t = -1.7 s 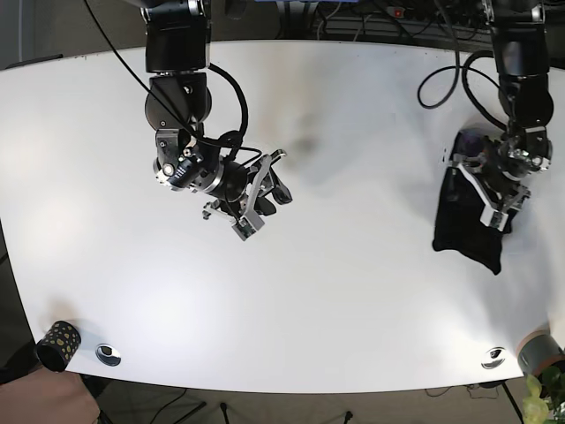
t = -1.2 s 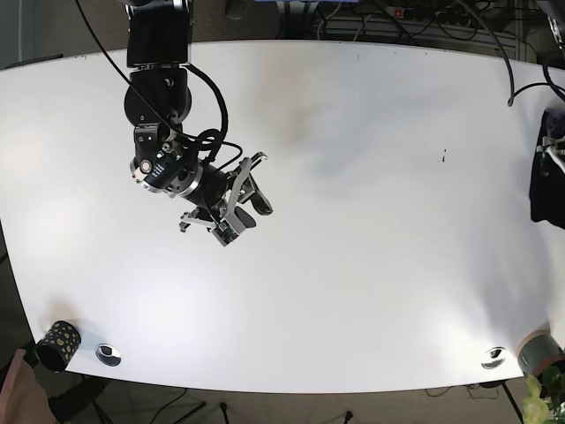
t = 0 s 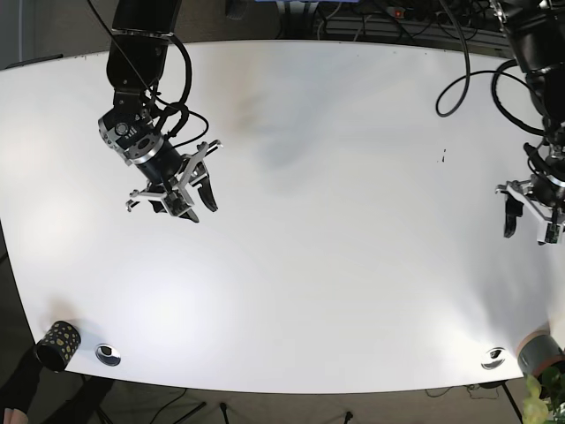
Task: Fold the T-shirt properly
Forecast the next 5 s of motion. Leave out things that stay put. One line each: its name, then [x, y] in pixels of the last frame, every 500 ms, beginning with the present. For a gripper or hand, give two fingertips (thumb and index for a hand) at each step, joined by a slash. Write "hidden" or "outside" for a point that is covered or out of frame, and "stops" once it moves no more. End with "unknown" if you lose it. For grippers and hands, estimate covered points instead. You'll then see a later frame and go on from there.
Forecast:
folded black printed T-shirt: hidden hidden hidden [563, 170] [563, 170] [563, 170] [563, 170] [563, 170] [563, 170] [563, 170] [557, 182]
peach T-shirt with emoji: [14, 419] [42, 418] [69, 418] [97, 418] [305, 415] [296, 284] [274, 237] [252, 189] stops
hand on the right: outside outside outside outside outside outside outside outside outside [520, 285]/[532, 269] [546, 223]/[554, 210]
robot's left gripper: [545, 241]/[515, 233] [475, 212]/[441, 208] [419, 138]/[384, 133] [415, 65]/[380, 59] [418, 9]/[384, 5] outside outside [431, 50]/[395, 46] [440, 105]/[396, 102] [465, 129]/[420, 128] [498, 138]/[454, 142]
robot's right gripper: [206, 211]/[190, 221] [167, 203]/[150, 207] [159, 155]/[143, 159] [162, 90]/[146, 95] [159, 18]/[144, 23] outside outside [151, 47]/[135, 52] [166, 98]/[149, 102] [203, 125]/[176, 135] [266, 125]/[244, 151]

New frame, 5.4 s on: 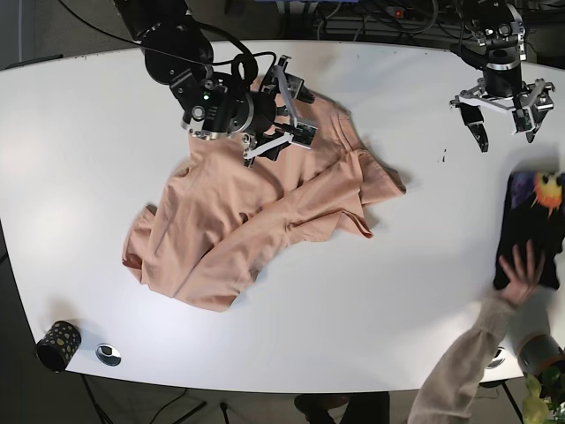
folded black printed T-shirt: [532, 230] [418, 363] hidden hidden hidden hidden hidden hidden hidden hidden hidden
peach T-shirt with emoji: [252, 189] [252, 189] [255, 193] [255, 194] [221, 203] [188, 212] [159, 224] [151, 244] [165, 248] [210, 287] [247, 329]
hand on the right: [501, 257]/[516, 246] [402, 400]/[408, 384] outside outside outside outside outside outside outside outside outside
robot's left gripper: [529, 135]/[488, 141] [532, 133]/[491, 140] [532, 133]/[490, 140] [531, 136]/[489, 143] [516, 145]/[475, 150] [465, 203]/[420, 202] [388, 269]/[345, 254] [282, 265]/[247, 246] [259, 274]/[225, 253] [367, 291]/[328, 278] [429, 251]/[391, 240]
robot's right gripper: [303, 108]/[289, 140] [326, 96]/[315, 126] [334, 102]/[323, 131] [328, 122]/[327, 123] [284, 141]/[284, 143] [173, 203]/[172, 203] [93, 300]/[92, 301] [93, 295]/[92, 295] [126, 309]/[125, 309] [201, 386]/[200, 387] outside

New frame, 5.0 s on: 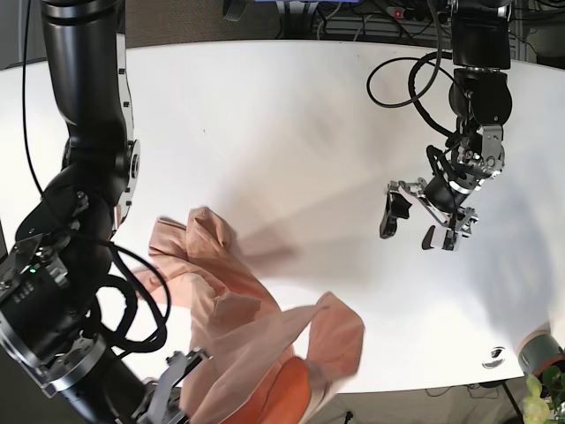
peach T-shirt with emoji: [247, 329] [226, 325] [235, 298] [250, 311] [245, 311] [245, 310] [245, 309] [256, 296] [305, 339] [305, 304] [305, 269]
robot's left gripper: [429, 251]/[391, 240] [410, 239]/[372, 229] [310, 226]/[276, 201] [282, 208]/[254, 177] [274, 211]/[244, 187] [255, 224]/[225, 206] [243, 211]/[243, 210] [339, 231]/[338, 230] [454, 316]/[453, 316] [488, 320]/[487, 319] [469, 230]/[468, 229]
robot's right gripper: outside outside outside outside outside outside outside outside outside outside [104, 313]/[103, 314]

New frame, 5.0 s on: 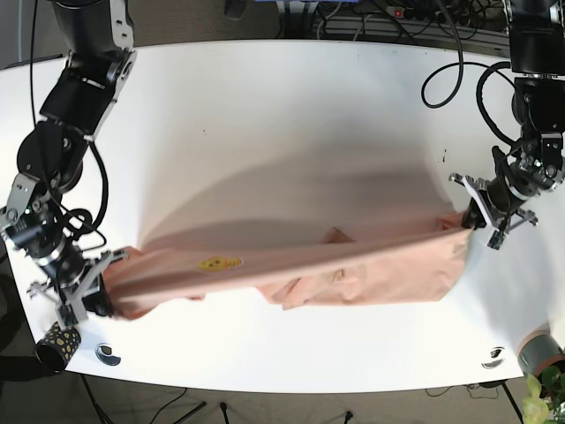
peach T-shirt with emoji: [305, 269] [300, 224] [298, 201] [294, 186] [294, 178] [294, 178] [294, 178] [294, 178] [292, 179] [277, 191] [260, 232]
robot's left gripper: [469, 230]/[468, 229] [469, 180]/[468, 180] [470, 163]/[470, 162] [463, 145]/[462, 145] [463, 147]/[462, 146] [463, 148]/[462, 147] [463, 147]/[462, 147] [463, 148]/[462, 147] [459, 157]/[458, 156] [465, 198]/[464, 197] [456, 264]/[455, 264]
robot's right gripper: [104, 313]/[103, 314] [105, 201]/[103, 201] [114, 146]/[113, 146] [119, 125]/[105, 125] [152, 161]/[114, 162] [180, 191]/[150, 192] [193, 195]/[164, 196] [191, 194]/[184, 194] [169, 187]/[167, 187] [125, 215]/[122, 216] [108, 300]/[105, 301]

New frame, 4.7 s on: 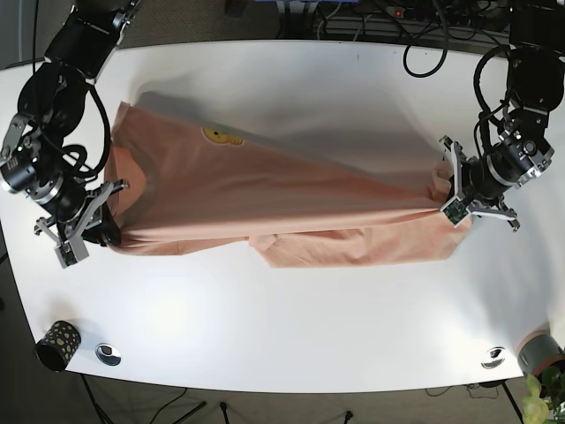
peach T-shirt with emoji: [269, 196] [253, 256] [296, 340] [296, 373] [287, 324] [279, 276] [272, 233] [270, 217] [267, 210] [267, 205] [267, 204]
robot's left gripper: [454, 217]/[454, 217] [457, 293]/[456, 292] [510, 410]/[509, 409] outside [463, 329]/[462, 328] [448, 213]/[447, 212] [444, 156]/[443, 155] [443, 156]/[438, 149] [506, 163]/[478, 148] [488, 131]/[462, 125] [456, 153]/[432, 148]
robot's right gripper: [112, 245]/[109, 246] [99, 345]/[97, 346] outside outside [80, 347]/[78, 348] [89, 244]/[87, 245] [99, 172]/[97, 172] [104, 147]/[102, 148] [103, 146]/[101, 147] [103, 147]/[101, 147] [114, 145]/[112, 146]

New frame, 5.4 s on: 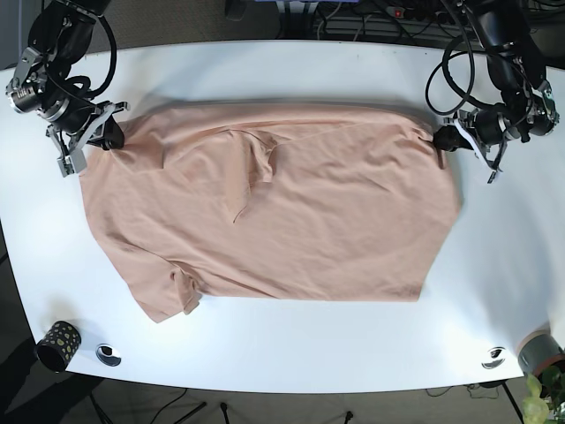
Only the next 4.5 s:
peach T-shirt with emoji: [267, 203] [267, 203] [268, 201] [268, 201] [274, 200] [280, 199] [286, 198] [284, 198] stops
grey cartoon-print T-shirt: hidden [23, 392] [18, 402] [11, 398] [24, 396] [38, 395] [52, 393] [48, 392] [43, 390] [37, 389]
robot's left gripper: [443, 149]/[441, 149] [476, 146]/[473, 145] [505, 147]/[496, 142] [476, 154]/[451, 147] [441, 165]/[419, 159] [461, 154]/[459, 154] [485, 166]/[482, 164] [483, 196]/[456, 176] [498, 176]/[471, 160] [467, 169]/[443, 155]
robot's right gripper: [116, 146]/[114, 147] [120, 152]/[117, 153] [113, 133]/[111, 134] [114, 138]/[112, 139] [114, 139]/[112, 140] [114, 142]/[112, 142] stops

